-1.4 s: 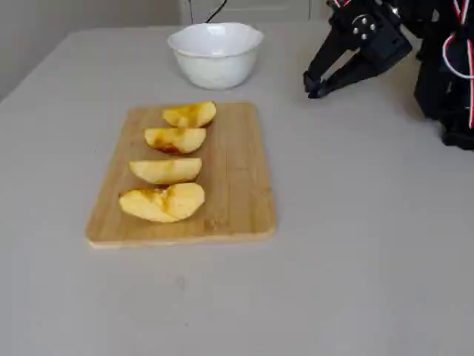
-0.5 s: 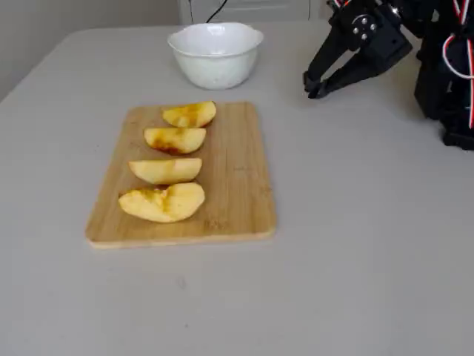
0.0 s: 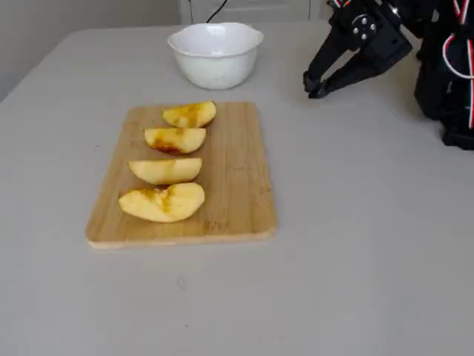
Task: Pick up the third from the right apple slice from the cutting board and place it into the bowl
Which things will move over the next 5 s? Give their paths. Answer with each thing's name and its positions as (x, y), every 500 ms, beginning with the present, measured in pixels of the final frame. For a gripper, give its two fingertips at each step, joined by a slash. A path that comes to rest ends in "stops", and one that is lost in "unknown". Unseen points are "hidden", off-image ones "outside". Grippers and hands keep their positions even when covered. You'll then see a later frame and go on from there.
apple slice with red skin: (166, 171) (166, 171) (166, 171) (166, 171) (166, 171) (166, 171) (166, 171) (173, 163) (168, 148) hidden hidden
black robot gripper: (307, 90)/(312, 96) (311, 87)/(313, 89) (315, 84)/(315, 82) (291, 75)/(295, 72) (204, 88)/(235, 80) (148, 150)/(198, 124) (150, 183)/(195, 151) (163, 181)/(188, 155) (152, 163)/(177, 141) outside outside

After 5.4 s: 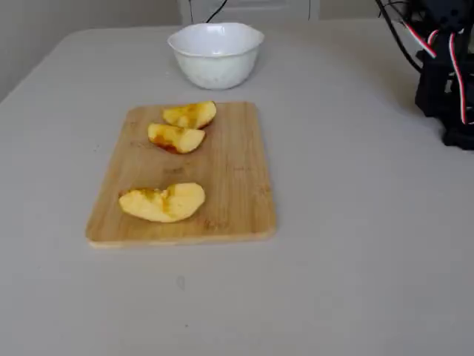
black robot gripper: outside (193, 29)/(213, 37) outside outside outside outside (338, 56)/(344, 63) (333, 73)/(338, 79) stops

